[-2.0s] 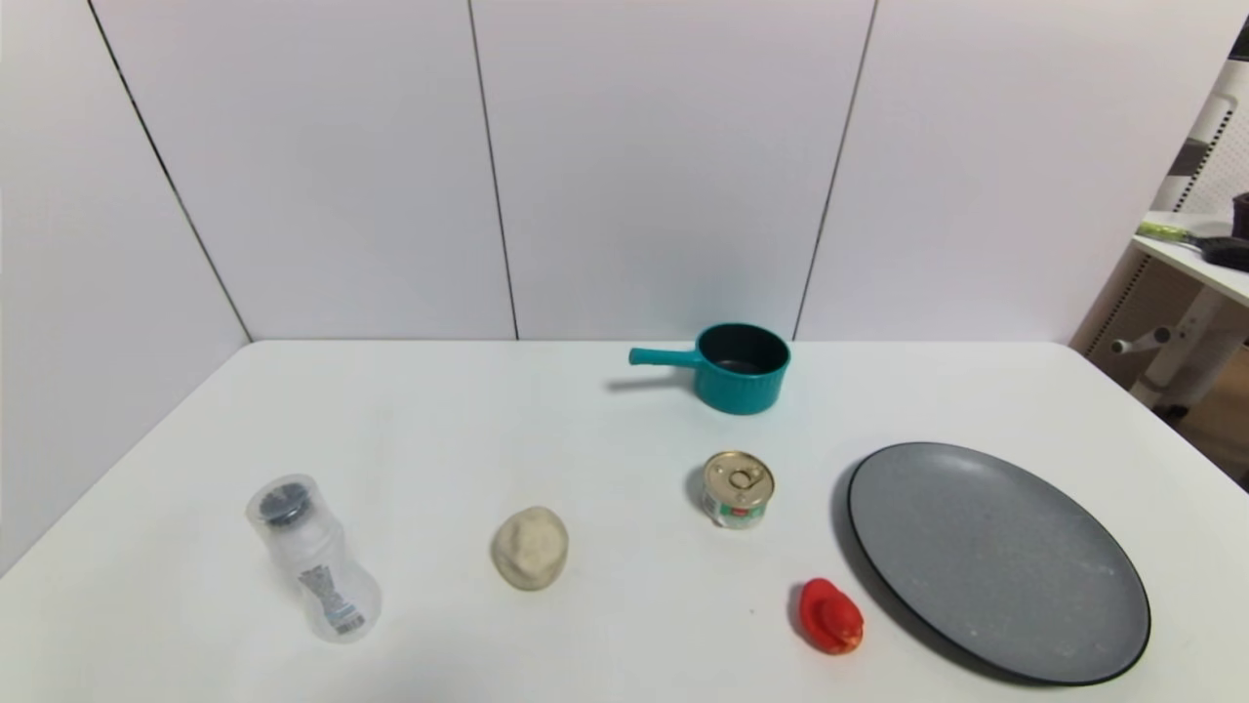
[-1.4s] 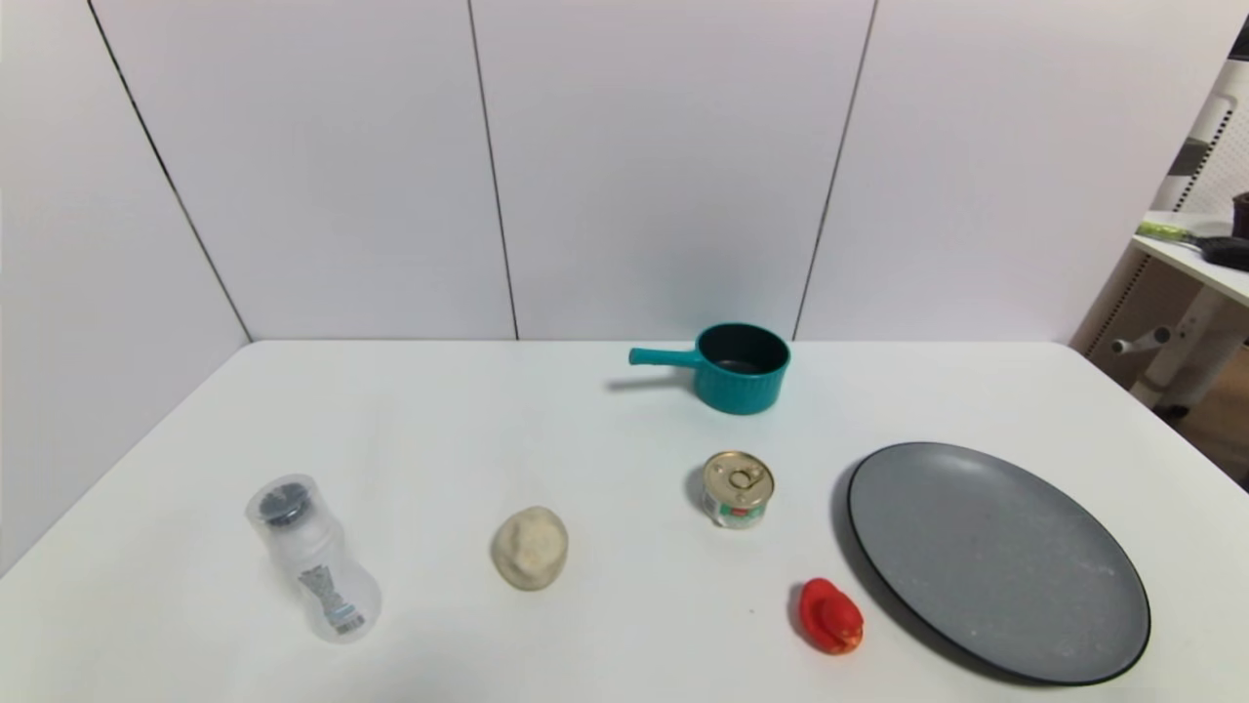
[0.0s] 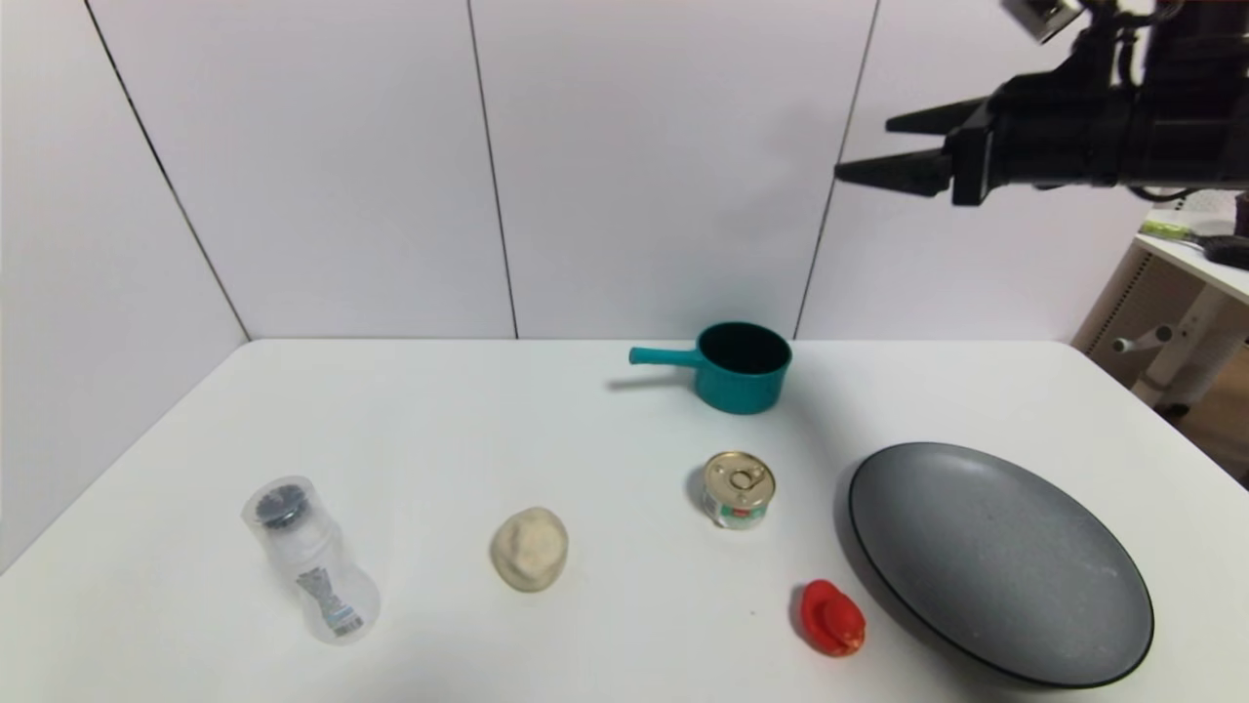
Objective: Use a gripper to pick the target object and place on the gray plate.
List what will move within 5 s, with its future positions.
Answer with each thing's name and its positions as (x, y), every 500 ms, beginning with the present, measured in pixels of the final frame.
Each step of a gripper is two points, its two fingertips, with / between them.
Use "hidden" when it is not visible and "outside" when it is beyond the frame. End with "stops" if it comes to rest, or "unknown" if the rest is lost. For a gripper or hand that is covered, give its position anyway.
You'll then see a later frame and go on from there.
teal saucepan: (734, 367) (734, 367) (734, 367) (734, 367) (734, 367) (733, 366) (720, 351) (707, 335) (810, 304) (920, 272) (1006, 291)
black gripper: (886, 125)/(835, 172) (774, 266)/(747, 322) (751, 313)/(735, 374) (737, 346)/(729, 410) (726, 354)/(718, 413) (726, 362)/(718, 417) (718, 366)/(711, 399) (711, 371)/(705, 382) (802, 351)/(797, 361) (900, 329)/(896, 340) (982, 355)/(978, 367)

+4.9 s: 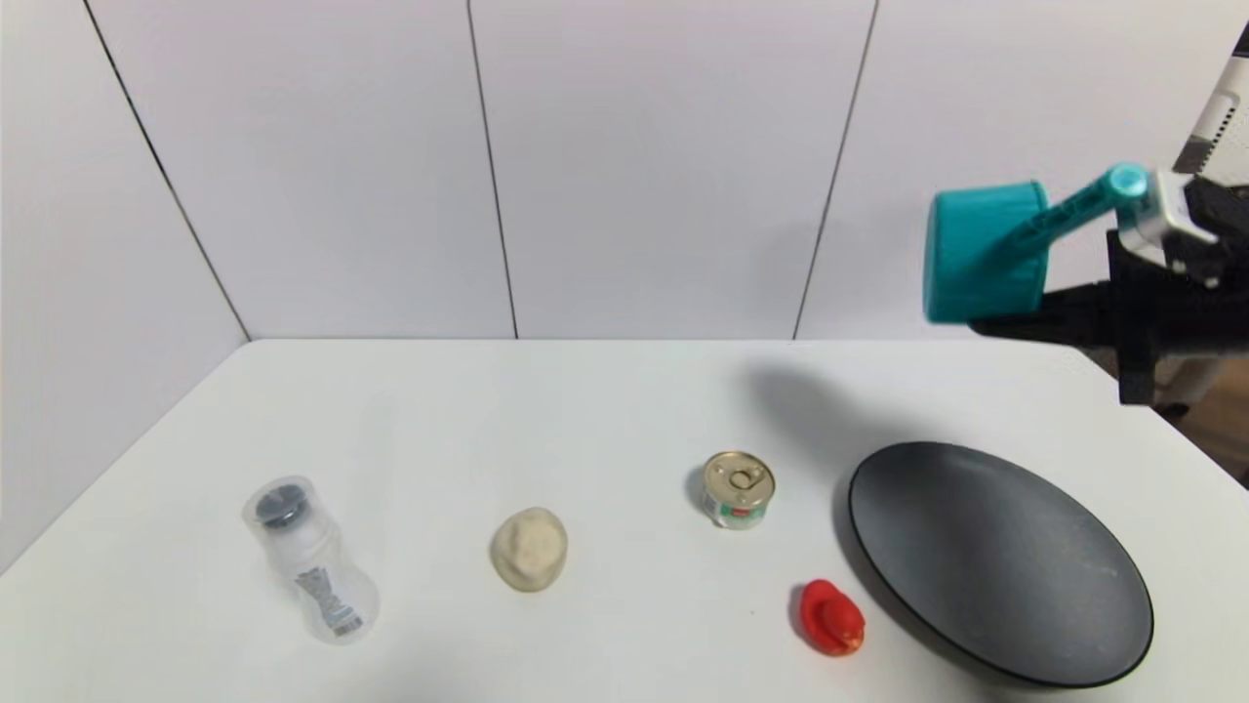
teal saucepan: (1001, 248) (1018, 386) (1032, 430) (1025, 471) (1002, 491) (1011, 500) stops
black gripper: (972, 312)/(968, 324) (1007, 447)/(1005, 461) (1031, 485)/(1032, 499) (1037, 513)/(1043, 533) (1053, 496)/(1065, 541) (1073, 379)/(1075, 469) (1073, 228)/(1060, 334) (1095, 393)/(1178, 558) (1108, 492)/(1247, 693) outside outside

